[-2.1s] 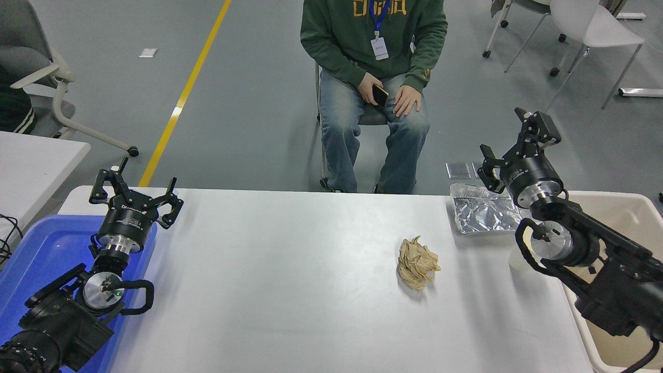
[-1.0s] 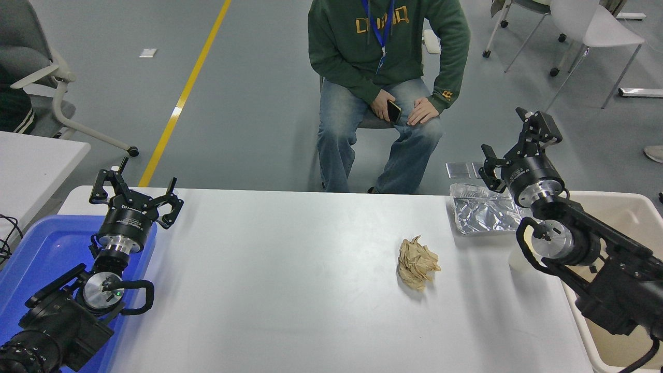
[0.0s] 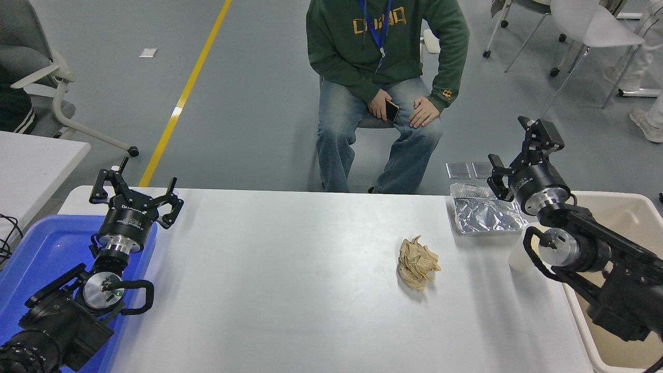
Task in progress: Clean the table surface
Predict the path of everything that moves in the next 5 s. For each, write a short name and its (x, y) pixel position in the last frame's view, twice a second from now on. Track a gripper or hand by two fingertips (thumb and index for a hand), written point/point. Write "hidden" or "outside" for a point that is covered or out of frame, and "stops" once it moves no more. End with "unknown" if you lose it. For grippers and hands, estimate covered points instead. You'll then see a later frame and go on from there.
white paper cup: (531, 248) (531, 248) (531, 248) (531, 248) (531, 248) (531, 248) (531, 248) (527, 247) (529, 245) (563, 220) (612, 178)
robot's right gripper: (526, 112)/(496, 145) (525, 117)/(498, 151) (521, 128)/(508, 164) (523, 198)/(529, 233) (555, 251)/(572, 286) (540, 241)/(560, 277) (528, 228)/(548, 263) (530, 249)/(533, 253) (536, 252)/(536, 252) (567, 230)/(567, 230) (628, 179)/(628, 179)

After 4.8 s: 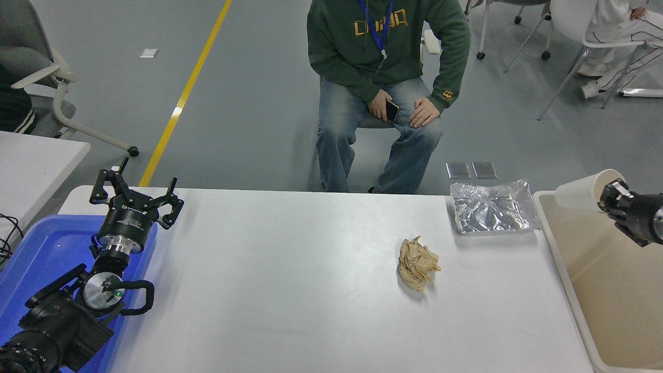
white paper cup: (589, 192) (644, 159) (657, 183) (650, 210) (575, 288) hidden hidden hidden hidden hidden hidden
robot's right gripper: (597, 198)/(597, 198) (661, 164)/(661, 164) outside (661, 214)/outside (652, 202)/outside (645, 198)/outside (610, 167)/(614, 207) (515, 143)/(510, 184) (458, 141)/(434, 180) (440, 157)/(406, 186) (457, 173)/(424, 198)

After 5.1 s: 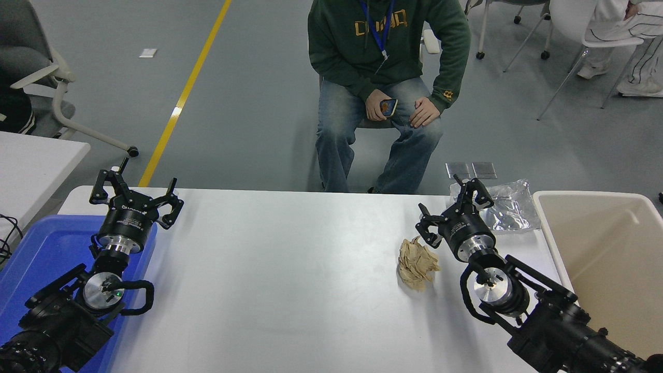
robot's right gripper: (459, 172)/(425, 198) (462, 169)/(430, 196) (467, 169)/(445, 201) (475, 187)/(471, 222) (488, 192)/(495, 229) (485, 198)/(492, 234) (481, 218)/(486, 234) (479, 220)/(482, 228) (479, 224)/(479, 224) stops

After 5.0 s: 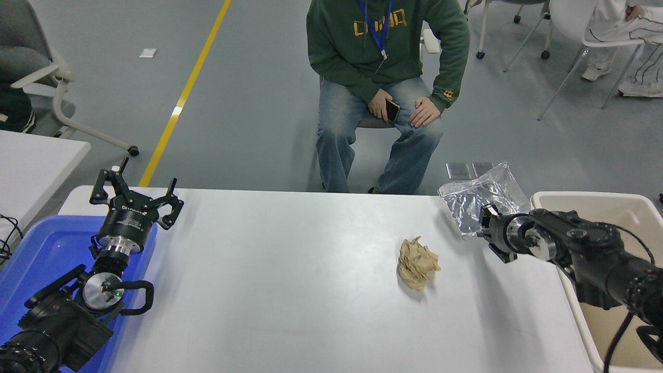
silver foil bag: (485, 201) (509, 191) (551, 174) (596, 167) (630, 168) (656, 187) (647, 208) (635, 216) (629, 216) (587, 247) hidden
robot's right gripper: (478, 225)/(478, 225) (500, 218)/(500, 218) (550, 205)/(550, 205) (605, 200)/(605, 200) (636, 199)/(636, 199) outside outside (643, 244)/(643, 244) (629, 238)/(629, 238) (626, 218)/(639, 259) (636, 208)/(642, 250)

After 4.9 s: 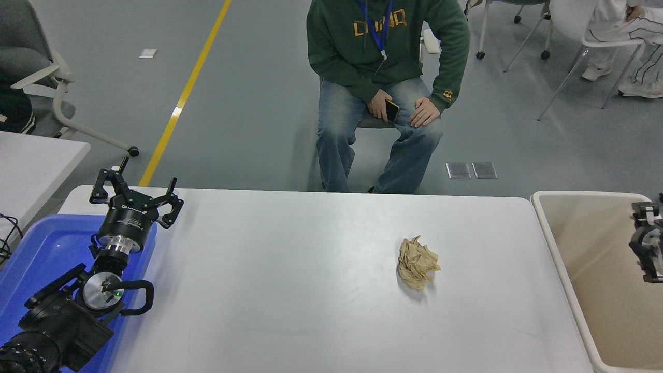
black smartphone: (391, 110) (391, 110) (391, 110) (391, 110) (392, 106) (393, 92) (389, 53) (385, 29) (383, 37) (377, 38) (372, 40)
left hand: (392, 99)/(385, 119) (392, 99)/(385, 119) (392, 99)/(385, 119) (392, 99)/(385, 119) (394, 96)/(390, 117) (396, 82)/(395, 105) (390, 43)/(394, 65) (380, 23)/(393, 42) (381, 28)/(388, 48) (377, 28)/(379, 48) (375, 30)/(374, 49)
right hand: (414, 105)/(409, 122) (414, 105)/(409, 122) (414, 105)/(409, 122) (414, 105)/(409, 122) (415, 105)/(410, 122) (409, 99)/(406, 115) (386, 69)/(378, 80) (385, 46)/(373, 49) (376, 51)/(365, 57) (368, 49)/(357, 54) (364, 50)/(353, 54)
robot's right gripper: (638, 212)/(644, 254) (594, 183)/(597, 225) (500, 151)/(494, 192) (441, 145)/(418, 183) (429, 149)/(394, 177) (438, 158)/(402, 183) (455, 159)/(420, 184) (464, 155)/(432, 184) (457, 162)/(435, 197) (431, 189)/(431, 225) (416, 221)/(432, 254)

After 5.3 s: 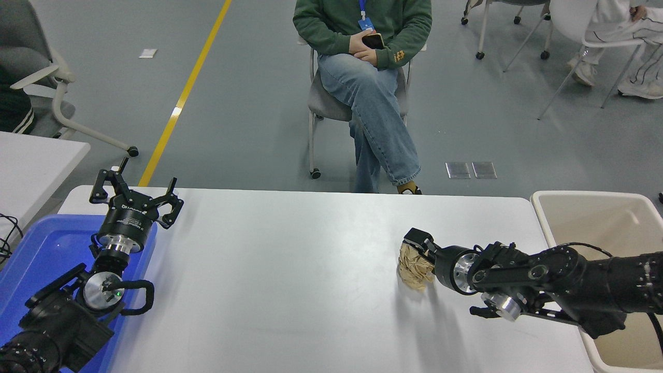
crumpled brown paper: (417, 263) (414, 261) (417, 260) (410, 262) (423, 241) (452, 202) (490, 167) (514, 157) (554, 161) (610, 176) (633, 188)
robot's right gripper: (403, 236)/(427, 263) (388, 244)/(419, 260) (394, 252)/(422, 257) (403, 260)/(403, 260) (414, 238)/(414, 238) (446, 191)/(446, 191) (492, 147)/(492, 147) (509, 139)/(509, 139) (556, 143)/(556, 143) (626, 162)/(626, 162) (648, 178)/(648, 178)

